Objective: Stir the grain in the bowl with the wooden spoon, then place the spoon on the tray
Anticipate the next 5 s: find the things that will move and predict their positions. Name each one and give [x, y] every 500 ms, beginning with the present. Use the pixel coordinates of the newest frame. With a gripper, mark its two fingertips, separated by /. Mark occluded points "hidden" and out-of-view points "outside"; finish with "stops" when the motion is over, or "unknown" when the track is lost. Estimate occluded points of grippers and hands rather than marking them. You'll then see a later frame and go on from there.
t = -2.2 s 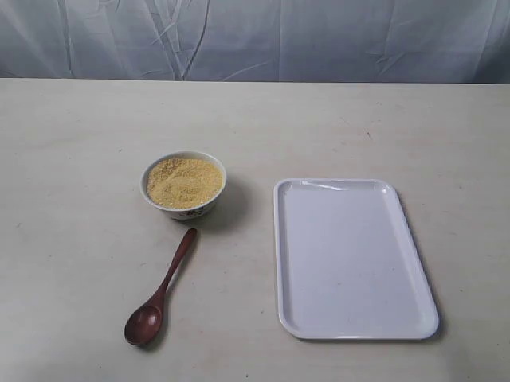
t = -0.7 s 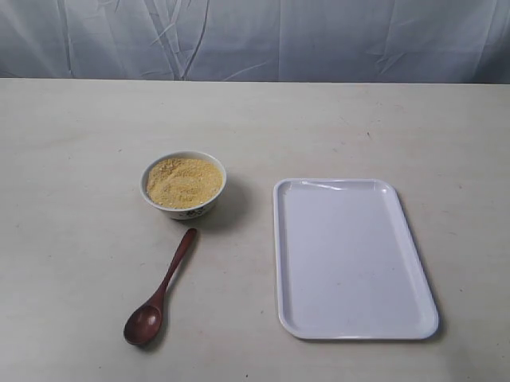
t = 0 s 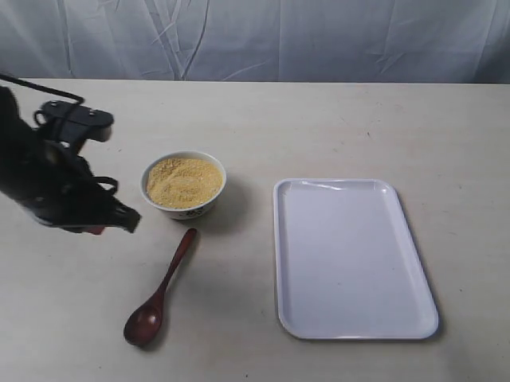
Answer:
dark wooden spoon: [159, 295] [159, 295] [156, 295] [137, 290] [128, 263] [167, 162] [181, 127] [176, 151] [175, 162] [177, 165] [179, 166]
robot's left gripper: [93, 225]/[93, 225] [163, 240]/[183, 246] [159, 257]/[184, 266] [162, 259]/[172, 263] [150, 238]/[158, 244] [184, 121]/[194, 123] [167, 96]/[174, 88] [157, 140]/[162, 132] [157, 145]/[162, 137] [155, 148]/[171, 129] [72, 149]/[94, 134]

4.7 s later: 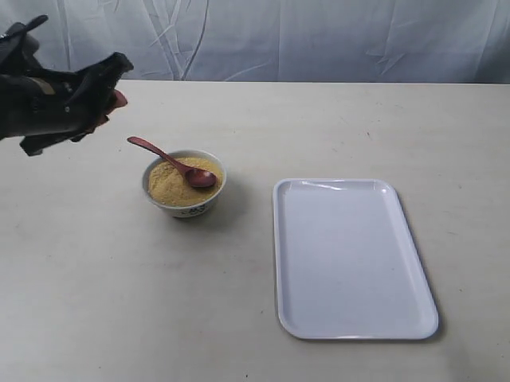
dark wooden spoon: [179, 166] [179, 166] [179, 166] [179, 166] [179, 166] [180, 166] [180, 166] [178, 134] [131, 118] [161, 139] [167, 148]
robot's left gripper: [109, 115]/[128, 97] [69, 173]/[91, 159] [91, 163]/[107, 146] [120, 164]/[127, 140] [136, 157]/[142, 127] [152, 149]/[154, 124] [157, 138]/[157, 133] [154, 98]/[153, 92] [125, 59]/[130, 57] [167, 105]/[171, 104] [159, 86]/[163, 84]

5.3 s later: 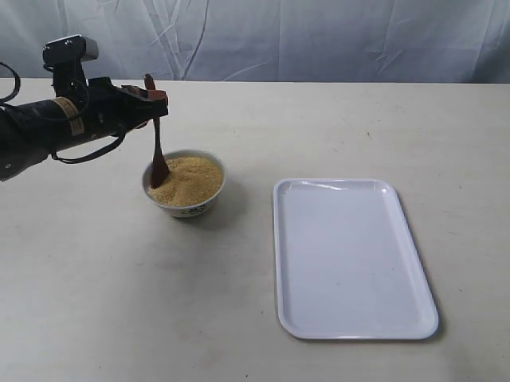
dark wooden spoon: [158, 146] [166, 148] [163, 145] [172, 142] [173, 141] [177, 145] [176, 139] [173, 149] [189, 141] [256, 170] [333, 238]
robot's left gripper: [161, 98]/[166, 98] [173, 76]/[178, 75] [168, 94]/[173, 94] [176, 93]/[180, 91] [166, 90]/[171, 89] [184, 102]/[188, 101] [174, 83]/[179, 82] [172, 99]/[177, 98] [172, 77]/[176, 76] [277, 97]/[282, 94] [336, 191]/[342, 187]

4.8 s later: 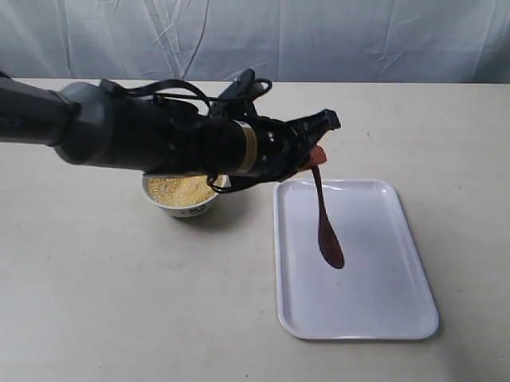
dark wooden spoon: [324, 220] [345, 266] [343, 265] stops
robot's left gripper: [318, 158]/[324, 155] [336, 208]/[354, 198] [325, 209]/[357, 203] [301, 197]/[333, 197] [297, 79]/[298, 79] [97, 156]/[98, 156] [30, 193]/[31, 193] outside outside outside outside

